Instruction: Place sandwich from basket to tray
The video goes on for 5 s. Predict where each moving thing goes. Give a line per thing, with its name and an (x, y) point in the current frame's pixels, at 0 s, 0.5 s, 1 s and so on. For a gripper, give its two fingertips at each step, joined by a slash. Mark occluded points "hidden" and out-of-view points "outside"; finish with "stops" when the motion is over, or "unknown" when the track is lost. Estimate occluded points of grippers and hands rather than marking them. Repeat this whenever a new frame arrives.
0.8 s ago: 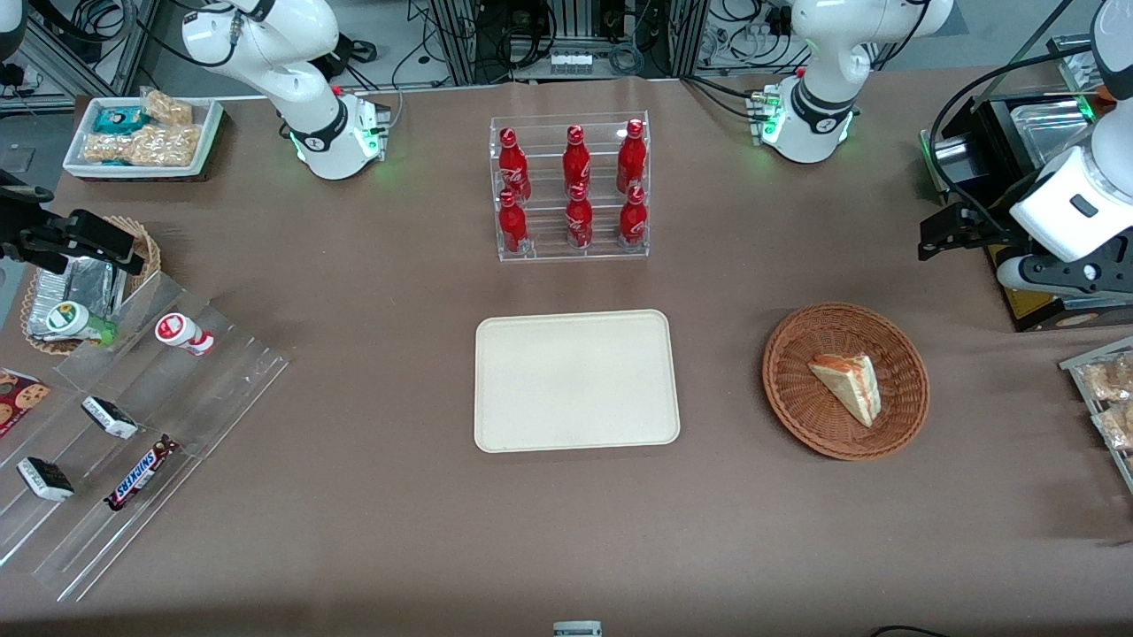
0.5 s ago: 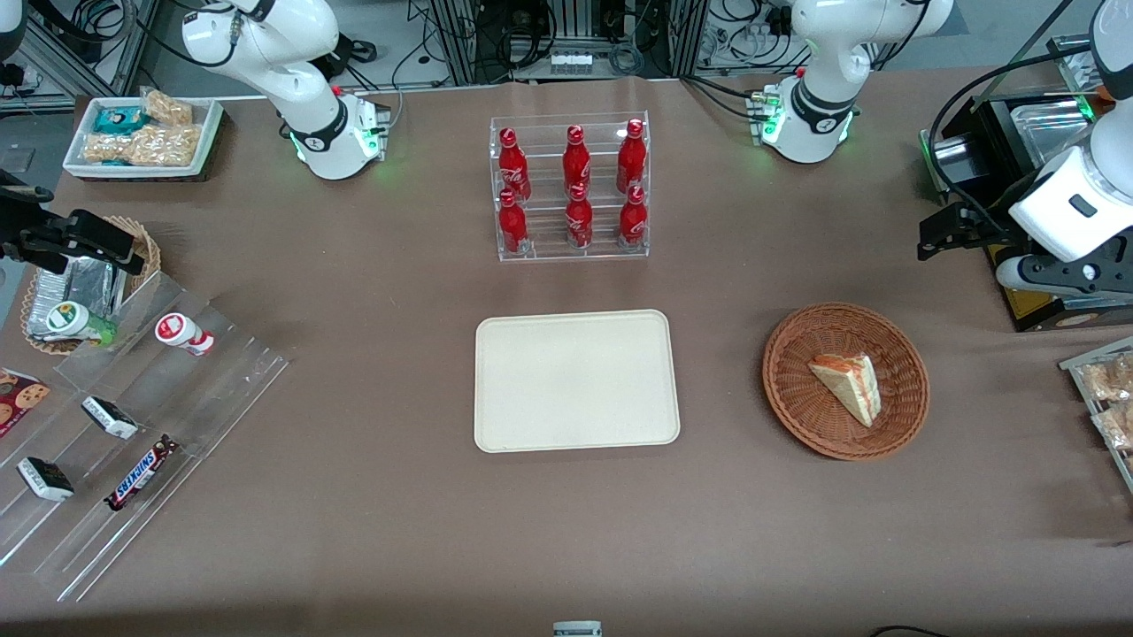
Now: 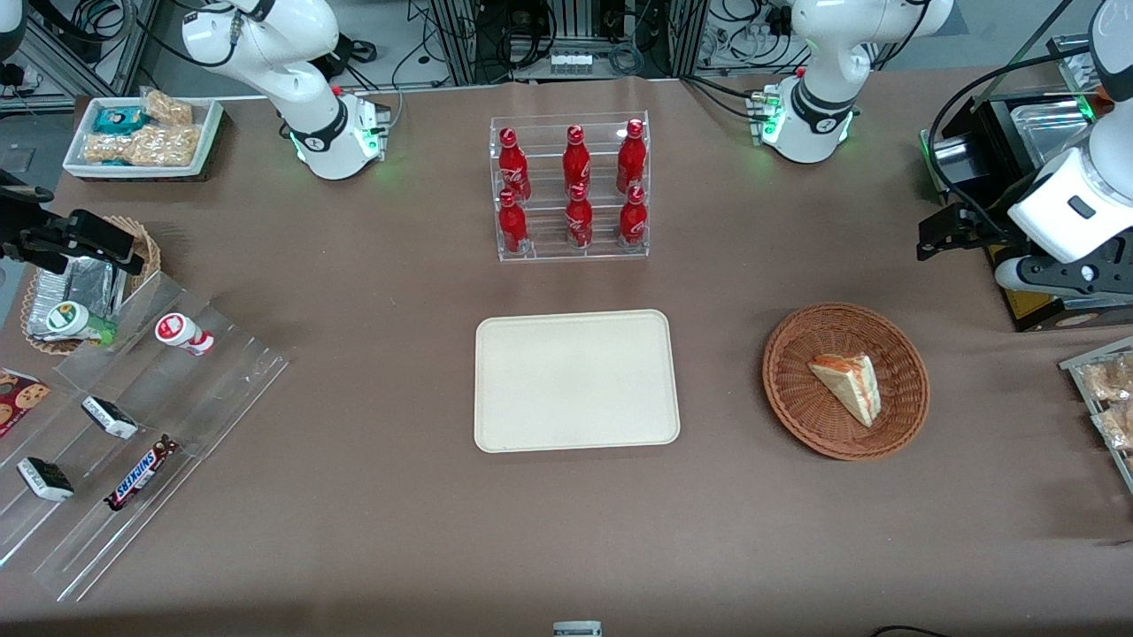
triangular sandwich: (852, 384) (852, 384) (852, 384) (852, 384) (840, 384) (791, 384) (742, 384) (692, 384) (638, 384) (583, 384) (572, 384)
right gripper: (1006, 276)/(1052, 280) (982, 308)/(1028, 312) (949, 334)/(990, 340) (916, 359)/(953, 368) (875, 379)/(908, 389) (809, 381)/(840, 389) (744, 383)/(772, 388) (680, 384)/(706, 387) (625, 387)/(652, 387) (571, 389)/(597, 387) (636, 386)/(670, 385)

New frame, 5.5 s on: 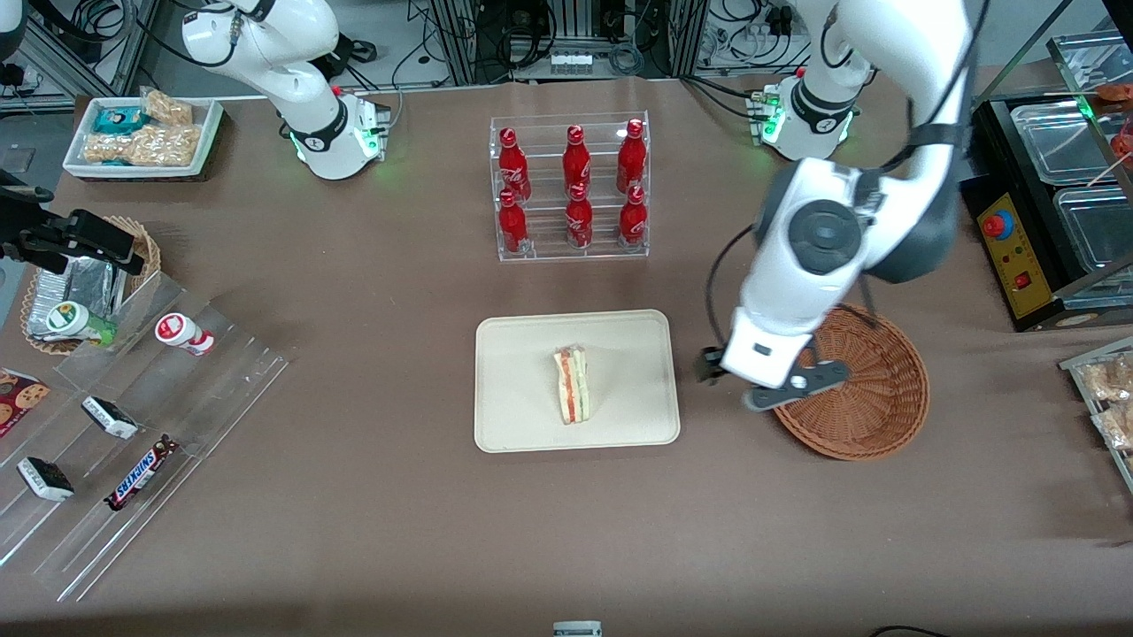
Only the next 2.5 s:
right gripper: (735, 382)/(779, 382) (829, 348)/(874, 350) (923, 314)/(969, 317) (956, 294)/(1002, 298) (970, 278)/(1016, 282) (979, 269)/(1025, 273)

